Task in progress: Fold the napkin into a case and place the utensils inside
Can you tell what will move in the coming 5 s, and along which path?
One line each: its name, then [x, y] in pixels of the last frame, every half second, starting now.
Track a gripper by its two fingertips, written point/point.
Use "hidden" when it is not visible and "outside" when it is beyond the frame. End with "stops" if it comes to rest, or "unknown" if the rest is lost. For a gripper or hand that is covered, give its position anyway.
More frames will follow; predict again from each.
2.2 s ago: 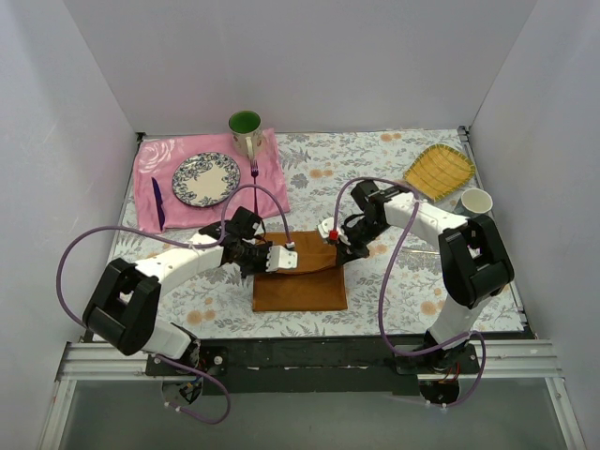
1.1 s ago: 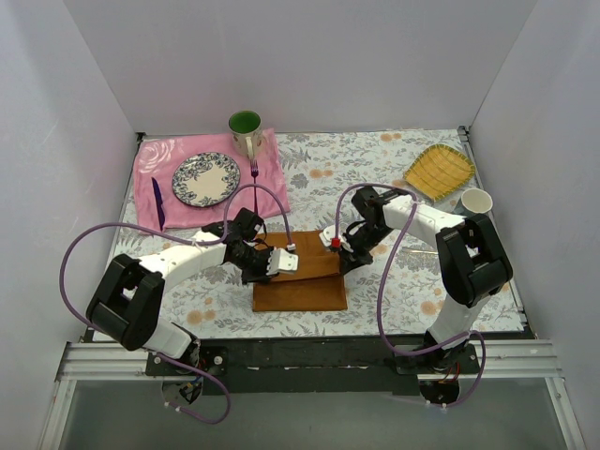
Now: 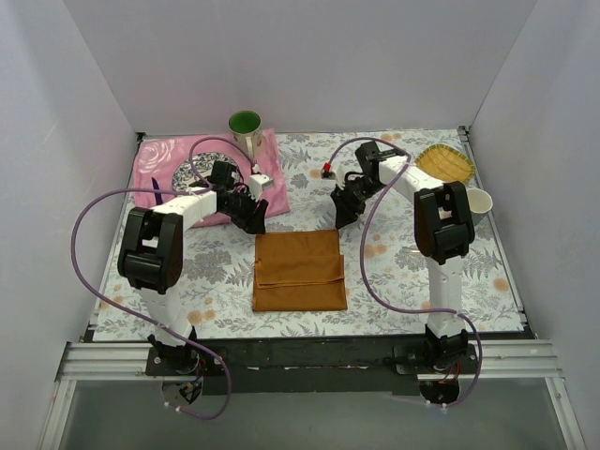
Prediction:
orange-brown cloth napkin: [300, 271] [299, 272] [297, 274] [296, 276] [296, 279] [296, 281] [297, 283] [298, 285] [298, 286] [298, 287] [300, 291]
robot's left gripper: [256, 225]/[265, 232] [255, 225]/[263, 231] [254, 227]/[261, 233] [258, 227]/[268, 237] [262, 229]/[270, 243] [265, 234]/[268, 245] [263, 234]/[264, 238] [259, 240]/[261, 255] [263, 244]/[262, 259] [264, 252]/[264, 255] [268, 258]/[267, 260]
robot's right gripper: [335, 228]/[338, 222] [332, 236]/[333, 234] [332, 238]/[332, 238] [327, 246]/[327, 246] [328, 251]/[328, 251] [330, 256]/[330, 256] [332, 256]/[332, 256] [333, 261]/[333, 261] [334, 263]/[334, 263] [334, 263]/[334, 263] [340, 270]/[340, 270]

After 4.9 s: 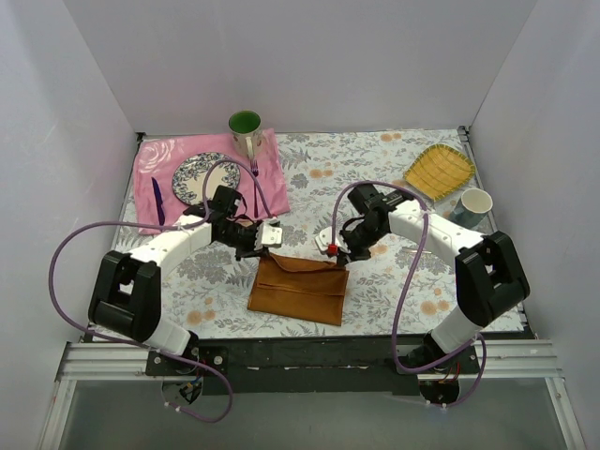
orange-brown cloth napkin: [299, 290] [301, 296] [301, 297] [301, 297] [298, 291] [299, 268] [300, 261] stops
robot's left gripper: [269, 255]/[268, 257] [266, 278]/[265, 280] [266, 281]/[265, 283] [265, 288]/[264, 290] [266, 286]/[266, 288] [265, 270]/[267, 277] [261, 230]/[276, 247] [278, 232]/[292, 225] [272, 185]/[290, 193] [302, 241]/[311, 243] [297, 252]/[308, 252]
robot's right gripper: [337, 266]/[337, 266] [344, 288]/[344, 288] [346, 299]/[339, 289] [339, 274]/[339, 271] [337, 291]/[338, 289] [331, 248]/[332, 246] [330, 246]/[331, 243] [324, 235]/[327, 230] [321, 179]/[329, 166] [333, 226]/[337, 226] [334, 230]/[338, 230]

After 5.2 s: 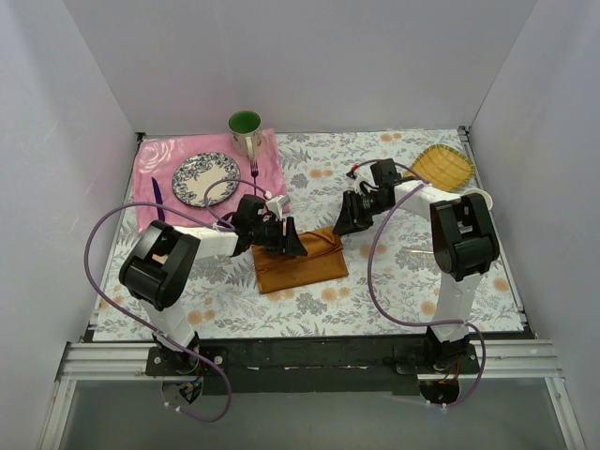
robot's left gripper: [297, 253]/[307, 253] [298, 254]/[306, 254] [298, 253]/[304, 253] [297, 244]/[304, 239] [306, 248]/[312, 237] [285, 250]/[288, 238] [300, 238]/[301, 236] [294, 251]/[295, 250] [294, 251]/[294, 250] [291, 252]/[292, 251] [291, 238]/[295, 238]
robot's right gripper: [333, 233]/[338, 234] [334, 236]/[334, 237] [336, 249]/[336, 249] [337, 249]/[337, 249] [337, 249]/[337, 249] [337, 250]/[337, 250] [337, 249]/[337, 249] [339, 219]/[345, 218] [311, 228]/[318, 231] [314, 242]/[318, 245] [322, 225]/[322, 225]

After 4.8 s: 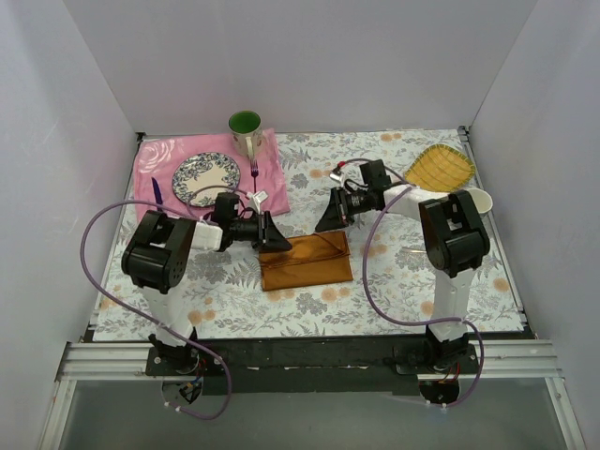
robot's left gripper: [290, 248]/[292, 246] [316, 262]/[320, 275] [322, 278]/[323, 286] [323, 284]/[323, 287] [320, 269]/[321, 271] [321, 281]/[323, 293] [325, 282]/[326, 289] [324, 283]/[324, 285] [320, 277]/[323, 286] [324, 277]/[326, 286] [325, 286]/[325, 288]
robot's right gripper: [316, 229]/[317, 229] [331, 245]/[331, 245] [334, 252]/[334, 252] [334, 255]/[334, 255] [335, 257]/[335, 257] [335, 256]/[335, 256] [335, 256]/[335, 256] [335, 257]/[335, 257] [336, 255]/[336, 255] stops

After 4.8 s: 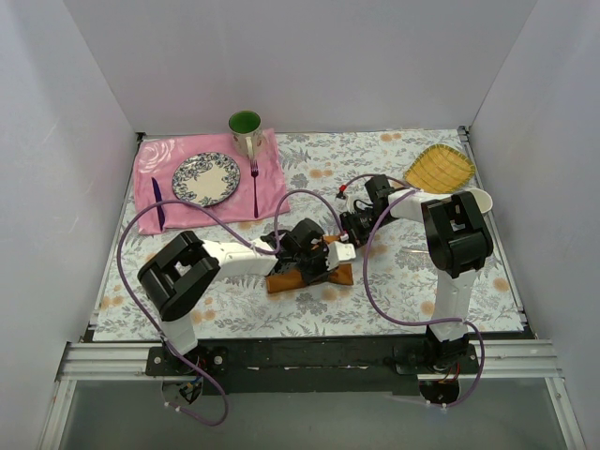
orange-brown cloth napkin: [307, 264] [306, 266] [305, 268] [304, 270] [304, 270] [304, 272] [301, 269] [297, 266] stops
robot's left gripper: [326, 280]/[327, 282] [318, 289]/[320, 301] [310, 287]/[311, 298] [311, 292]/[311, 300] [312, 291]/[312, 294] [309, 288]/[309, 289] [308, 282]/[309, 283] [306, 276]/[306, 277] [306, 273]/[306, 274] [293, 254]/[296, 268] [305, 255]/[307, 274]
robot's right gripper: [336, 254]/[336, 254] [336, 244]/[336, 244] [334, 243]/[335, 243] [331, 248]/[331, 248] [330, 255]/[330, 255] [336, 245]/[338, 243] [342, 274]/[343, 255] [329, 285]/[327, 265] [327, 280]/[327, 280] [325, 276]/[325, 276] [325, 273]/[325, 273]

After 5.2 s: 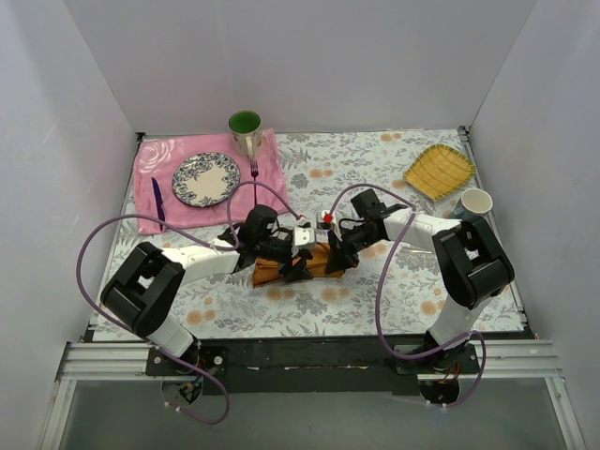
robot's left gripper: [312, 258]/[313, 277] [316, 262]/[316, 267] [316, 261]/[318, 270] [317, 265]/[318, 266] [314, 261]/[314, 262] [312, 263]/[313, 264] [310, 265]/[311, 265] [309, 266]/[310, 266] [308, 261]/[309, 260] stops
robot's right gripper: [325, 271]/[325, 271] [326, 271]/[326, 271] [326, 270]/[326, 270] [327, 268]/[327, 265] [333, 245]/[335, 242] [330, 242]/[332, 239] [325, 250]/[327, 246] stops

